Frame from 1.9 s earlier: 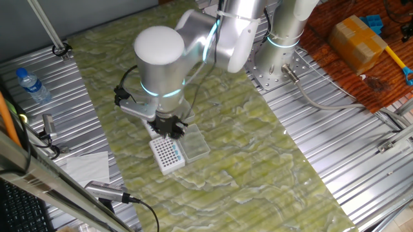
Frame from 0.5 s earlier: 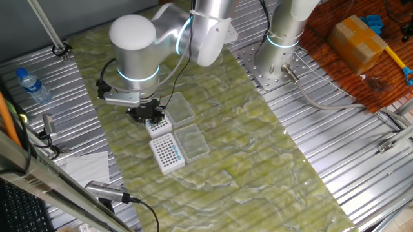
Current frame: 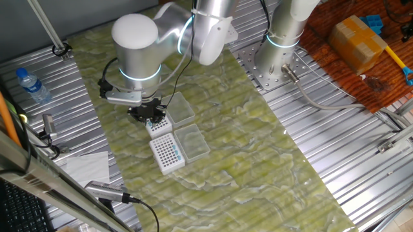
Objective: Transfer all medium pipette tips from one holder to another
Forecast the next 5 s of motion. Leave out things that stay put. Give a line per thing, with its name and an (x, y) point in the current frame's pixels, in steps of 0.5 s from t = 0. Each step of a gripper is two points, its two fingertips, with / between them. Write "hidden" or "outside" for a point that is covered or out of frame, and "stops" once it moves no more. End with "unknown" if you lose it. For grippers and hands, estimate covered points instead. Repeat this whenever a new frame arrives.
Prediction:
blue pipette tip: (149, 124) (149, 124) (149, 124) (149, 124) (149, 124) (150, 123) (154, 121) (159, 124) (165, 131) (169, 138) (170, 139)
gripper: (152, 124)/(147, 124) (153, 124)/(147, 124) (155, 125)/(144, 124) (155, 125)/(144, 125) (155, 125)/(147, 124) (152, 125)/(149, 124) (154, 118)/(152, 118) (161, 119)/(159, 119) (167, 127)/(165, 127) (171, 134)/(170, 134) (172, 136)/(171, 135)

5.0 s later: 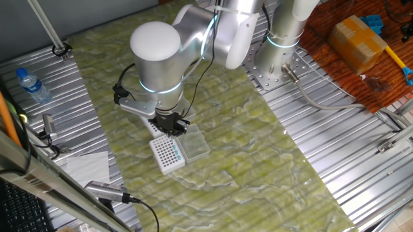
gripper: (172, 136)/(171, 135) (173, 137)/(171, 136) (173, 137)/(171, 137) (173, 138)/(171, 137) (172, 138)/(170, 137) (174, 132)/(164, 131) (175, 117)/(164, 115) (174, 115)/(163, 113) (170, 114)/(164, 114) (170, 115)/(165, 114) (171, 115)/(160, 114)

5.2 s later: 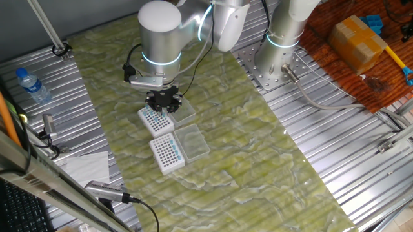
blue pipette tip: (164, 116) (165, 116) (164, 117) (165, 123) (165, 129) (165, 132) (164, 134) (165, 135) (167, 136) stops
gripper: (169, 115)/(161, 114) (167, 114)/(162, 114) (164, 111)/(162, 111) (165, 118)/(163, 118) (168, 125)/(166, 125) (168, 129)/(166, 129) (166, 131)/(165, 131) (167, 132)/(166, 132) (169, 133)/(167, 133) (169, 133)/(167, 132) (169, 130)/(161, 129)

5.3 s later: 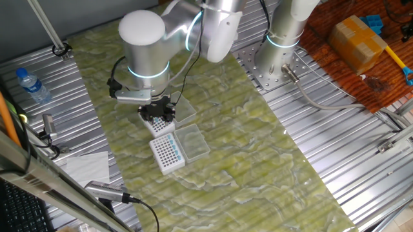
gripper: (166, 124)/(155, 123) (163, 122)/(152, 122) (163, 121)/(152, 121) (159, 120)/(157, 120) (159, 120)/(156, 120) (159, 120)/(156, 120) (159, 120)/(156, 120) (156, 119)/(153, 120) (150, 118)/(149, 118) (153, 117)/(151, 117) (154, 125)/(152, 125)

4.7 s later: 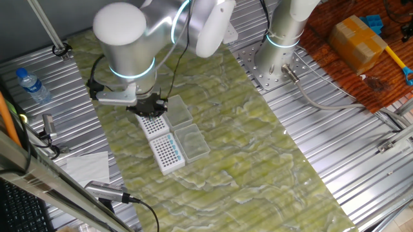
blue pipette tip: (150, 122) (152, 129) (154, 135) (155, 136) (156, 137) (158, 138) stops
gripper: (153, 118)/(151, 118) (154, 128)/(152, 128) (156, 132)/(154, 131) (158, 133)/(157, 133) (158, 134)/(156, 134) (158, 134)/(157, 133) (160, 135)/(158, 135) (161, 133)/(154, 133) (157, 119)/(145, 120) (159, 111)/(148, 112) (162, 110)/(151, 111)

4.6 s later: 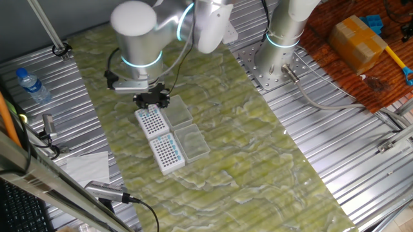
blue pipette tip: (156, 111) (156, 111) (156, 111) (153, 112) (149, 115) (151, 126) (157, 138) (159, 143) (160, 144) stops
gripper: (160, 110)/(149, 111) (162, 110)/(151, 111) (159, 111)/(154, 111) (155, 111)/(154, 111) (148, 111)/(146, 111) (152, 119)/(150, 119) (159, 133)/(157, 132) (162, 140)/(160, 140) stops

